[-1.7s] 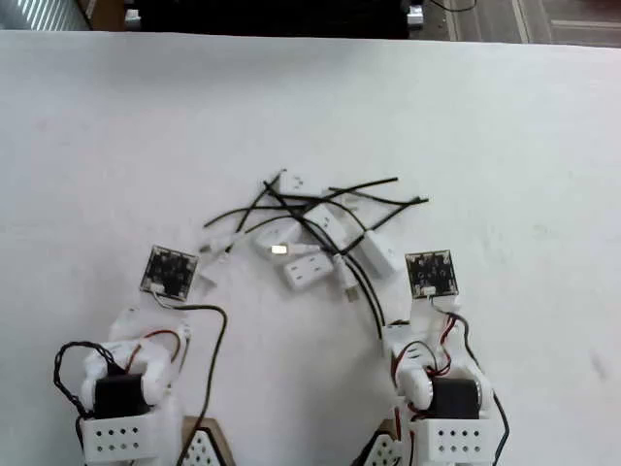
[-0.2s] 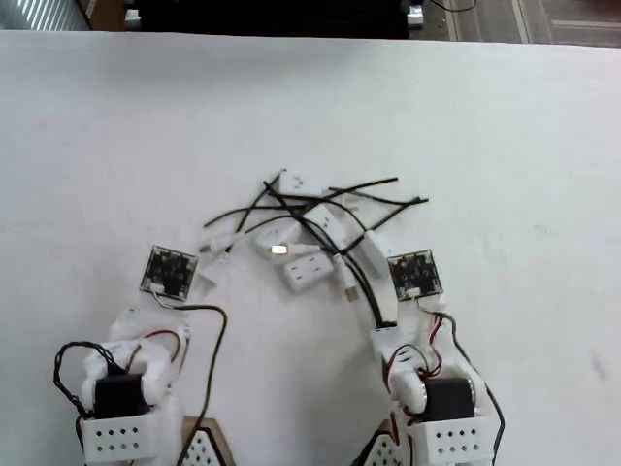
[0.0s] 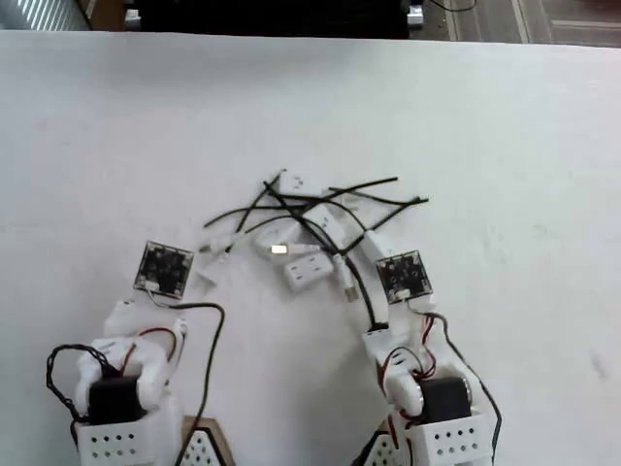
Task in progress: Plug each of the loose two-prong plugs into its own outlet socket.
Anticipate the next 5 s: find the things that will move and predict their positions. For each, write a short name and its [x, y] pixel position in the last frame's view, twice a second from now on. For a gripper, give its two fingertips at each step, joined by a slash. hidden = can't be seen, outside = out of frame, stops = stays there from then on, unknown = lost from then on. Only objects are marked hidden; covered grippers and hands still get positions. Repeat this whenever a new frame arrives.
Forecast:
right gripper: [395, 289]/[403, 286] [363, 277]/[371, 273] [331, 265]/[339, 260] [308, 270]/[324, 256] [309, 277]/[335, 259] [319, 271]/[346, 256] [324, 271]/[350, 257] [324, 273]/[349, 260] [324, 274]/[347, 261] [330, 276]/[345, 266] [332, 277]/[344, 269]

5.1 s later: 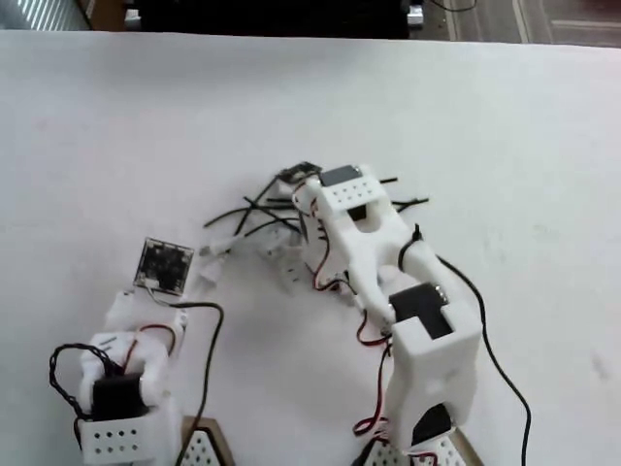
white two-prong plug with black cord: [340, 276] [337, 275] [335, 275] [325, 276] [313, 278] [300, 280] [295, 284] [292, 289] [295, 286] [294, 277] [286, 292]
white two-prong plug with black cord: [221, 248] [214, 251] [207, 255] [195, 251] [181, 247] [168, 242] stops
left gripper: [164, 265]/[171, 267] [159, 258]/[166, 259] [154, 250]/[161, 252] [187, 249]/[194, 251] [230, 250]/[236, 252] [272, 250]/[278, 253] [274, 249]/[280, 252] [265, 248]/[272, 250] [246, 240]/[252, 242] [216, 220]/[222, 222] [241, 228]/[251, 238]
right gripper: [332, 278]/[343, 269] [329, 277]/[341, 268] [327, 277]/[339, 268] [316, 277]/[330, 268] [304, 278]/[318, 269] [293, 278]/[307, 269] [285, 283]/[300, 273] [279, 288]/[295, 278] [280, 284]/[299, 275] [279, 275]/[300, 267] [273, 291]/[291, 282]

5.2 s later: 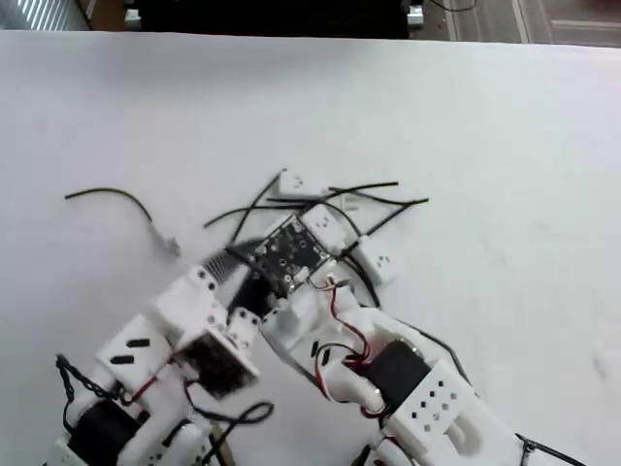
white two-prong plug with black cord: [283, 304] [303, 286] [304, 273] [303, 267] [305, 270] [310, 278] [304, 276] [310, 287] [316, 291] [325, 286] [325, 292]
left gripper: [264, 239]/[277, 254] [221, 226]/[227, 228] [179, 216]/[184, 216] [179, 216]/[184, 216] [179, 216]/[184, 216] [179, 216]/[184, 216] [180, 217]/[185, 217] [180, 217]/[185, 217] [180, 217]/[185, 217] [180, 217]/[185, 217] [169, 219]/[195, 224]
right gripper: [273, 304]/[289, 293] [281, 276]/[301, 269] [290, 270]/[310, 263] [290, 264]/[310, 258] [292, 268]/[311, 261] [296, 276]/[315, 267] [292, 276]/[311, 267] [298, 289]/[310, 278] [306, 294]/[318, 282] [315, 291]/[327, 279] [319, 300]/[323, 285]

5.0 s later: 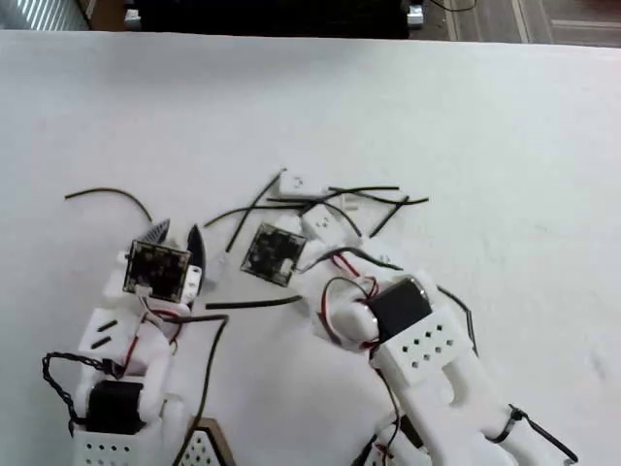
white two-prong plug with black cord: [325, 292] [325, 289] [314, 293] [302, 297] [291, 301] [286, 309] [285, 310] [277, 317] [275, 317] [292, 334] [298, 335]
white outlet socket with black cord: hidden hidden hidden hidden [312, 301] [312, 301] [312, 301] hidden hidden [316, 329] [316, 329]
left gripper: [169, 219]/[195, 224] [152, 218]/[180, 222] [149, 219]/[177, 222] [146, 219]/[173, 222] stops
right gripper: [319, 300]/[323, 285] [320, 297]/[322, 282] [310, 301]/[312, 286] [300, 305]/[303, 290] [290, 309]/[293, 294] [285, 316]/[288, 302] [284, 318]/[287, 303] [277, 325]/[279, 309] [278, 333]/[278, 308] [280, 335]/[283, 304] [284, 330]/[289, 301]

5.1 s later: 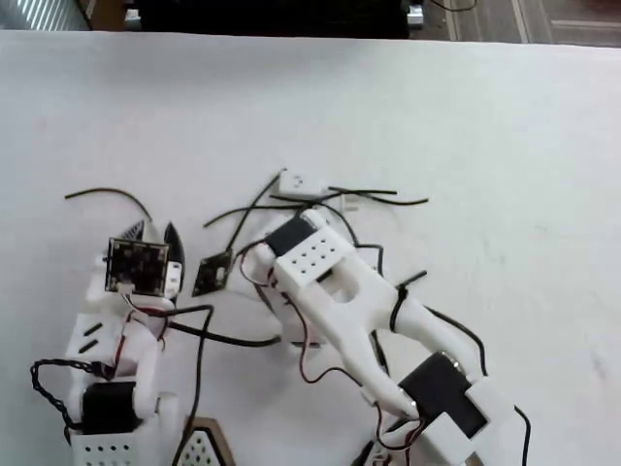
white two-prong plug with black cord: [299, 334] [291, 335] [291, 304] [300, 249] [316, 188] [334, 139] [333, 122] [282, 143] stops
white outlet socket with black cord: [316, 329] [316, 329] hidden hidden hidden hidden hidden [312, 140] [311, 141] stops
right gripper: [285, 328]/[290, 300] [285, 343]/[288, 324] [293, 312]/[291, 297] [304, 257]/[298, 243] [319, 196]/[313, 183] [330, 146]/[338, 132] [328, 129]/[339, 116] [338, 130]/[360, 109] [321, 188]/[346, 169] [304, 247]/[333, 228] [295, 270]/[326, 256]

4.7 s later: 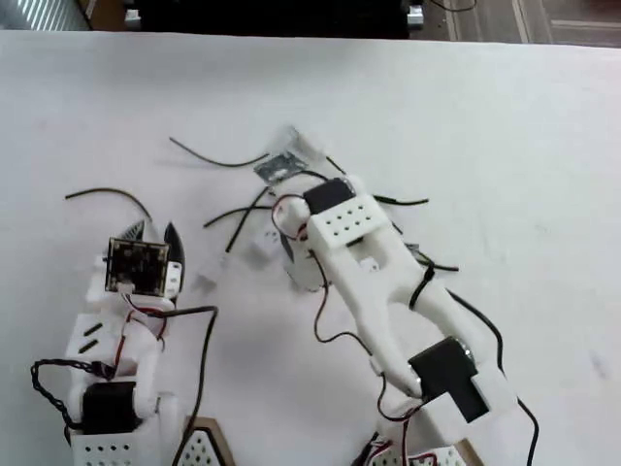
white two-prong plug with black cord: [310, 275] [310, 275] [310, 275] [310, 275] [311, 269] [323, 253] hidden hidden hidden hidden hidden
right gripper: [297, 270]/[327, 252] [294, 270]/[326, 259] [290, 271]/[325, 265] [289, 270]/[322, 267] [295, 264]/[320, 265] [315, 248]/[330, 252] [343, 217]/[358, 217] [331, 231]/[345, 225] [301, 268]/[317, 252] [297, 273]/[317, 249] [299, 273]/[319, 248]

